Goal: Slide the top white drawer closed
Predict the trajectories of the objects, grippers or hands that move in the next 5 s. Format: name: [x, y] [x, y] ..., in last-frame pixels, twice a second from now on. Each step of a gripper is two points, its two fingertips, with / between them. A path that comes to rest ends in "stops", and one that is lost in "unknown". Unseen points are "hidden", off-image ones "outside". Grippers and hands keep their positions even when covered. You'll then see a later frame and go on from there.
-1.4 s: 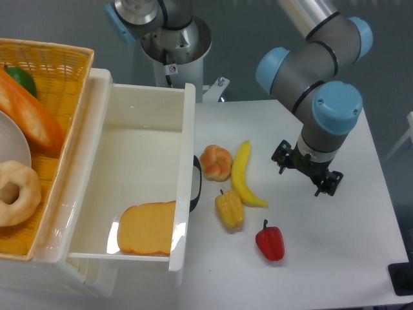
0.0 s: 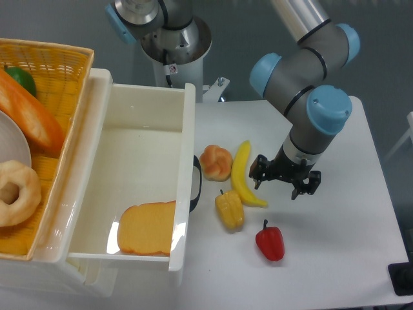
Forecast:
white drawer with black handle: [137, 176] [137, 176] [137, 176] [137, 176] [126, 173] [112, 173] [100, 174] [82, 173] [61, 173] [52, 173] [48, 173]
slice of toast: [148, 229] [148, 229] [148, 229] [148, 229] [139, 225] [123, 224] [109, 225] [90, 224] [67, 224] hidden hidden
gripper: [291, 196]/[258, 186] [254, 195]/[253, 195] [216, 187]/[216, 187] [200, 185]/[200, 185] [194, 177]/[194, 177] [178, 176]/[178, 176] [167, 177]/[167, 177] [149, 177]/[149, 177] [127, 178]/[127, 178] [110, 182]/[110, 182] [156, 186]/[141, 181]

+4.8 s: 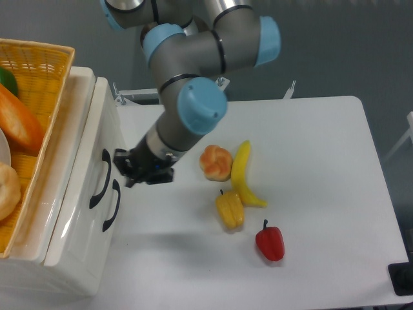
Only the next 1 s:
gripper: [123, 183]/[121, 182] [225, 187]/[186, 179] [299, 187]/[260, 181]

